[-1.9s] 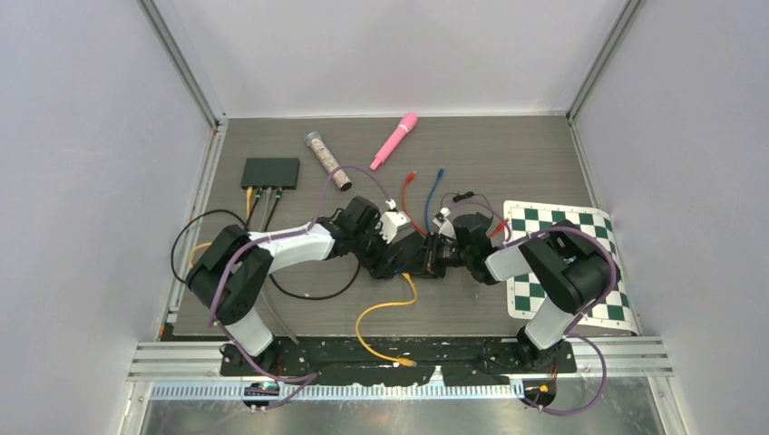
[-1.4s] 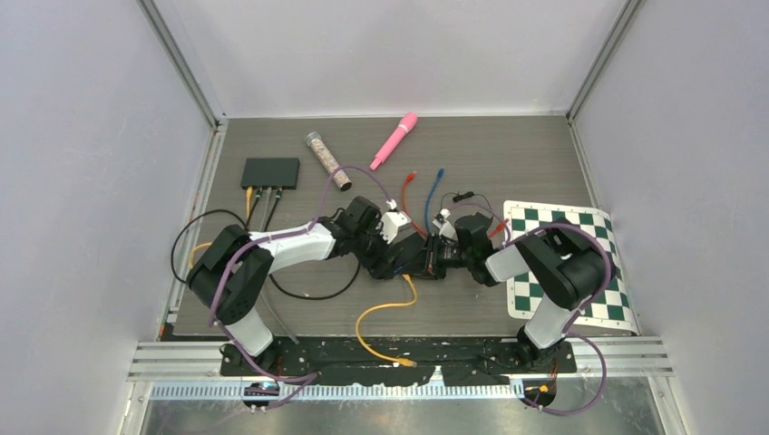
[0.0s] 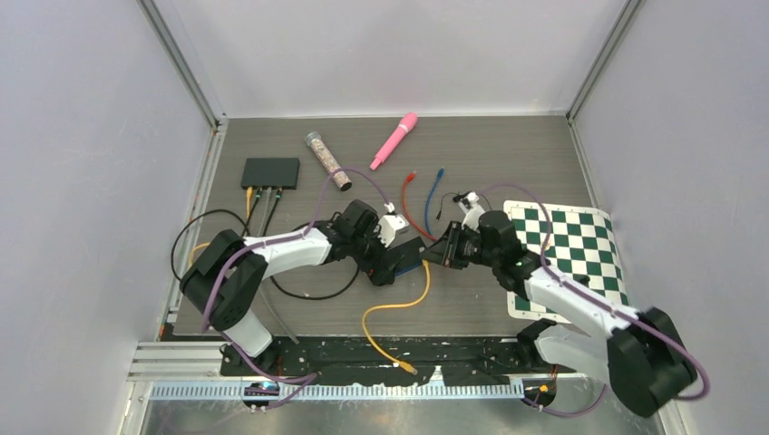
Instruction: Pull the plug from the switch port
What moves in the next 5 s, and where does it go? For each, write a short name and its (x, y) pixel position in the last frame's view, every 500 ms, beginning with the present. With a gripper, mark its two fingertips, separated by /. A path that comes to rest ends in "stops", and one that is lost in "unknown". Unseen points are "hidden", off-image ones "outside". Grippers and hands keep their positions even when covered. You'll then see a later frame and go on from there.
small black and blue switch: (401, 258) (401, 258) (401, 258) (401, 258) (401, 258) (401, 258) (401, 258) (401, 258) (400, 255) (387, 230) (399, 232)
yellow network cable: (395, 317) (418, 290) (440, 263) (462, 236) (461, 228) (460, 219) stops
robot's left gripper: (376, 257)/(393, 280) (348, 231)/(374, 254) (337, 222)/(366, 243) (340, 227)/(368, 248) (344, 233)/(370, 255) (354, 243)/(379, 261) (364, 253)/(390, 265) (371, 265)/(395, 271) (371, 262)/(391, 266) (361, 232)/(382, 235) (374, 231)/(394, 233)
robot's right gripper: (422, 256)/(423, 257) (464, 214)/(466, 214) (489, 169)/(493, 168) (458, 182)/(461, 181) (453, 150)/(458, 149) (450, 169)/(469, 167) (425, 255)/(439, 252) (417, 252)/(429, 250) (412, 247)/(422, 247) (400, 226)/(410, 225) (412, 232)/(424, 231)

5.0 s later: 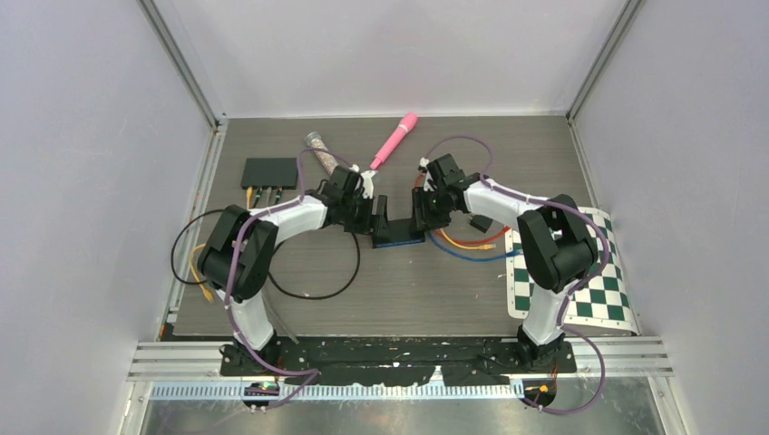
small black and blue switch: (398, 232) (406, 230) (412, 244) (412, 244) (410, 243) (401, 239) (391, 237) (389, 237) (394, 238) (400, 237) (402, 237)
robot's left gripper: (373, 233)/(392, 234) (384, 222)/(403, 224) (387, 236)/(405, 238) (382, 237)/(401, 241) (389, 230)/(407, 235) (377, 231)/(395, 236) (380, 232)/(398, 237) (364, 224)/(390, 231) (367, 240)/(391, 244) (376, 240)/(399, 243) (301, 220)/(334, 216)
robot's right gripper: (411, 230)/(422, 230) (418, 235)/(432, 234) (413, 230)/(428, 228) (423, 238)/(440, 237) (423, 250)/(438, 250) (412, 244)/(426, 244) (403, 237)/(417, 237) (409, 228)/(424, 226) (413, 241)/(428, 239) stops

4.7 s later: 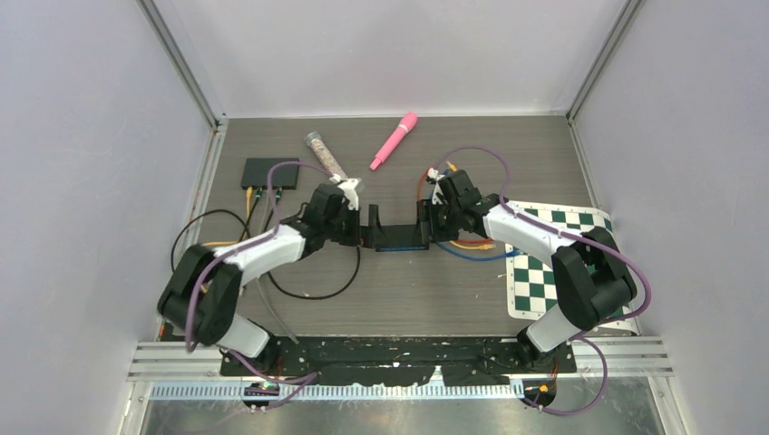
dark grey network switch: (270, 173) (270, 173) (271, 174) (273, 178) (274, 183) (278, 191) (279, 192) (279, 192) (279, 192) (280, 193) (283, 197)
yellow network cable: (220, 244) (220, 244) (220, 245) (221, 249) (223, 254) (225, 260) (226, 262) (226, 262) (227, 265) (236, 274) (258, 282)
looped black network cable: (305, 252) (305, 252) (307, 253) (315, 254) (324, 255) (328, 264) (326, 272) (326, 272) (326, 272) (330, 273) (344, 277)
black network cable: (220, 243) (220, 243) (220, 243) (221, 248) (222, 252) (223, 256) (223, 257) (223, 257) (224, 258) (233, 265) (255, 278)
grey network cable: (264, 269) (264, 269) (267, 270) (281, 275) (294, 280) (300, 290) (294, 293) (294, 293) (294, 293) (299, 294) (314, 297)
robot's left gripper: (358, 235)/(385, 238) (257, 242)/(290, 230) (237, 270)/(267, 251) (265, 266)/(280, 257) (293, 275)/(294, 274) (302, 296)/(313, 290) (248, 253)/(280, 233) (221, 255)/(251, 233) (232, 264)/(260, 242) (262, 269)/(287, 249) (297, 272)/(313, 259)
robot's right gripper: (414, 242)/(429, 240) (411, 243)/(426, 242) (410, 245)/(424, 243) (409, 247)/(424, 246) (409, 249)/(423, 247) (407, 250)/(422, 248) (389, 252)/(402, 248) (354, 265)/(366, 259) (354, 269)/(366, 262) (359, 269)/(371, 262) (365, 266)/(378, 260)

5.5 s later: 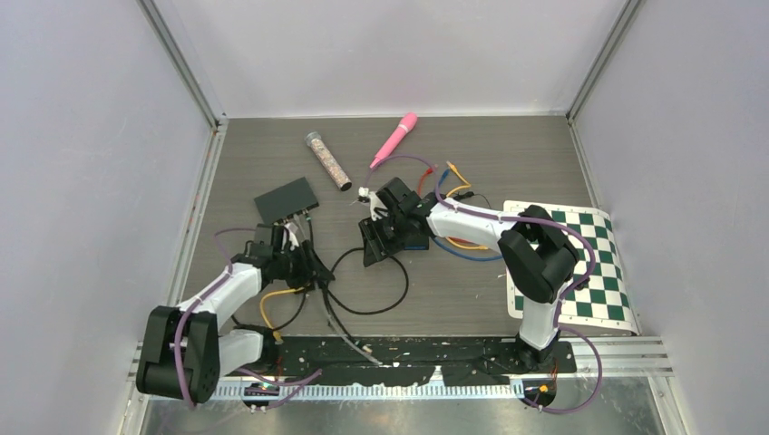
dark grey network switch: (286, 201) (290, 207) (290, 207) (290, 207) (290, 207) (290, 207) (294, 216) (297, 225) stops
yellow network cable: (278, 288) (283, 292) (285, 288) (285, 290) (285, 290) (285, 290) (290, 298) (296, 309) stops
looped black network cable: (357, 280) (365, 285) (365, 285) (365, 285) (365, 285) (365, 285) (374, 287) (384, 290) stops
black network cable: (275, 290) (282, 296) (282, 297) (282, 297) (282, 297) (282, 297) (288, 299) (296, 302) stops
grey network cable: (327, 299) (333, 305) (333, 305) (333, 305) (333, 305) (333, 305) (347, 309) (363, 312) stops
robot's left gripper: (322, 285)/(333, 277) (304, 293)/(332, 276) (265, 250)/(296, 232) (259, 232)/(283, 209) (261, 228)/(283, 206) (269, 227)/(285, 211) (278, 250)/(297, 235) (278, 260)/(301, 244) (262, 225)/(291, 208) (265, 195)/(298, 201) (261, 184)/(294, 194)
robot's right gripper: (365, 265)/(376, 260) (365, 263)/(375, 259) (342, 231)/(356, 226) (314, 203)/(328, 199) (309, 201)/(325, 198) (308, 205)/(317, 203) (324, 225)/(329, 224) (328, 252)/(334, 250) (322, 232)/(332, 229) (325, 244)/(335, 242) (328, 241)/(338, 240)

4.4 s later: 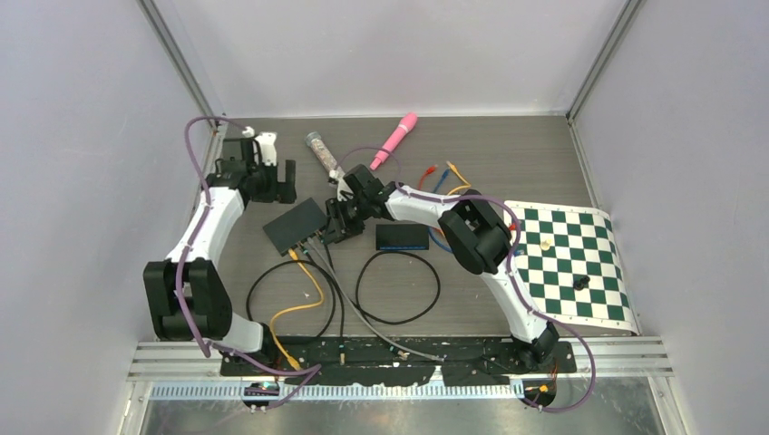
looped black network cable: (384, 290) (384, 290) (384, 290) (384, 290) (384, 290) (384, 290) (384, 290) (385, 290) (387, 294) (395, 299) (400, 301)
robot's left gripper: (263, 193)/(296, 196) (262, 187)/(295, 197) (256, 180)/(293, 184) (265, 205)/(297, 217) (284, 215)/(309, 235) (283, 229)/(304, 246) (282, 232)/(301, 247) (284, 232)/(303, 247) (280, 229)/(300, 243) (289, 226)/(314, 244) (279, 223)/(305, 241)
robot's right gripper: (325, 244)/(335, 242) (327, 242)/(337, 240) (330, 239)/(340, 238) (323, 230)/(332, 230) (322, 233)/(330, 234) (318, 233)/(324, 235) (315, 232)/(319, 234) (314, 234)/(317, 236) (325, 243)/(326, 244) (328, 251)/(329, 251) (334, 252)/(335, 252)

